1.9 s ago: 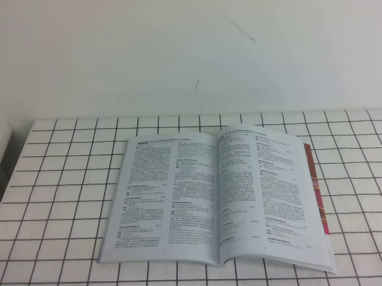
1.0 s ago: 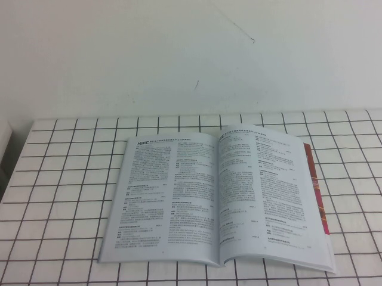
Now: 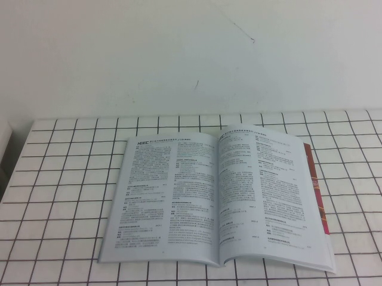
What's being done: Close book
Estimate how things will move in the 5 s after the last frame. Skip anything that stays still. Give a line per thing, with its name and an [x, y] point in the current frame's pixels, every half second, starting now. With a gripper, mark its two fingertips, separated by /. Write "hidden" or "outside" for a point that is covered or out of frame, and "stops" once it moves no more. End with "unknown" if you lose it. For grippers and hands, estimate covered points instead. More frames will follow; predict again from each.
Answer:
white paperback catalogue book: [218, 198] [218, 198] [218, 198] [218, 198] [218, 198] [219, 199] [219, 200] [219, 200] [227, 196] [248, 191] [263, 188]
left gripper: outside outside [11, 205]/[10, 201] [47, 177]/[46, 170] [99, 167]/[99, 159] [114, 173]/[114, 165] [119, 180]/[119, 172] [122, 190]/[122, 183] [135, 189]/[134, 182] [172, 180]/[171, 173] [209, 168]/[208, 161]
right gripper: outside outside outside [315, 151]/[319, 161] [266, 172]/[272, 184] [249, 189]/[255, 199] [249, 196]/[254, 206] [249, 196]/[254, 206] [250, 196]/[255, 206] [252, 197]/[257, 206] [276, 200]/[283, 208]

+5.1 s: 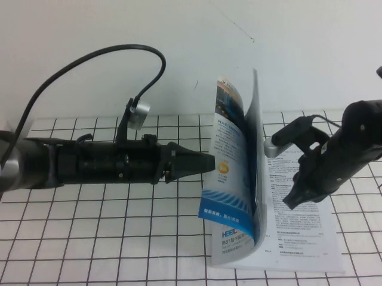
white paperback catalogue book: [265, 188] [275, 203] stops
left gripper: [214, 166]/[214, 159] [187, 110]/[187, 101] [74, 88]/[75, 77] [63, 163]/[61, 154] [53, 239]/[47, 231] [38, 260]/[31, 254] outside outside outside outside outside
right gripper: [284, 201]/[291, 209] [375, 145]/[381, 153] outside outside outside outside outside outside outside outside outside

